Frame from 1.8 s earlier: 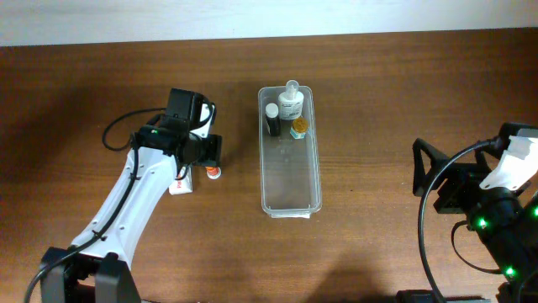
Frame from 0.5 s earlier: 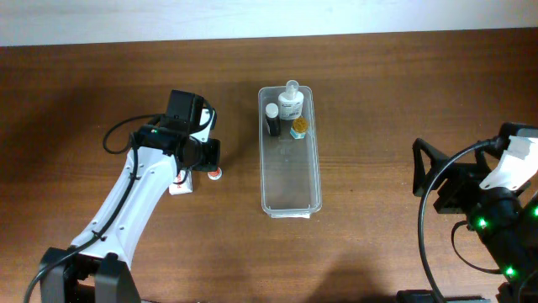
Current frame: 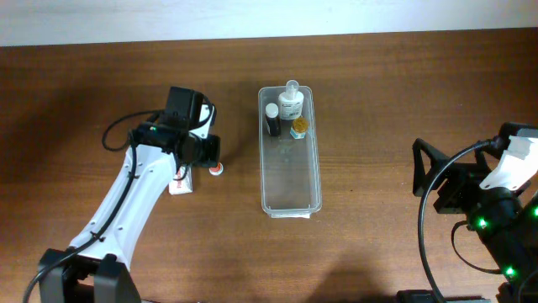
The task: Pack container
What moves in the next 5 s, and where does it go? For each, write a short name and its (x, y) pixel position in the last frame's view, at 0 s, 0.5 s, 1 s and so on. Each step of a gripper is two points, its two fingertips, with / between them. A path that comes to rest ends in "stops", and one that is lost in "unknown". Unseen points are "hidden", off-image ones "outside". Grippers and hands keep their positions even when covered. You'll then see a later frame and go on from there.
orange tube with white cap: (214, 157) hidden hidden hidden hidden hidden hidden (284, 133) stops
robot's left gripper: (202, 153)/(212, 154) (245, 105)/(256, 108) (285, 123)/(295, 128) (288, 120)/(296, 126) (290, 120)/(297, 126) (288, 125)/(297, 134) (280, 118)/(296, 133) (278, 111)/(301, 131) (248, 104)/(276, 121) (147, 140)/(180, 135) (166, 164)/(196, 160)

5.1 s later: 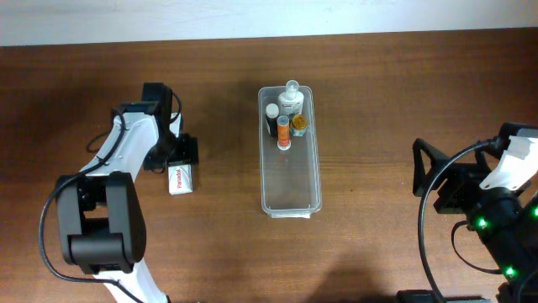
white Panadol box: (180, 169) (180, 170) (190, 159) (242, 137) (284, 147) (288, 158) (295, 170) (296, 180) (297, 186) stops
robot's left gripper: (165, 167)/(195, 163) (172, 177)/(194, 173) (177, 162)/(193, 161) (239, 138)/(257, 142) (276, 140)/(294, 146) (279, 156)/(296, 160) (290, 169)/(311, 173) (294, 173)/(316, 175) (245, 134)/(292, 142) (104, 114)/(158, 97) (82, 119)/(136, 98)

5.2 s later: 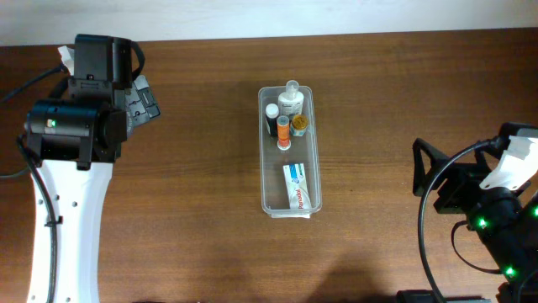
robot's left gripper: (82, 119)/(136, 98) (82, 119)/(136, 98) (83, 119)/(136, 98) (83, 119)/(136, 98) (83, 119)/(136, 98) (81, 128)/(135, 108) (64, 205)/(120, 178) (113, 227)/(155, 206) (129, 227)/(167, 209) stops
robot's right gripper: (417, 142)/(469, 145) (427, 161)/(481, 168) (404, 203)/(448, 211) (385, 200)/(425, 207) stops

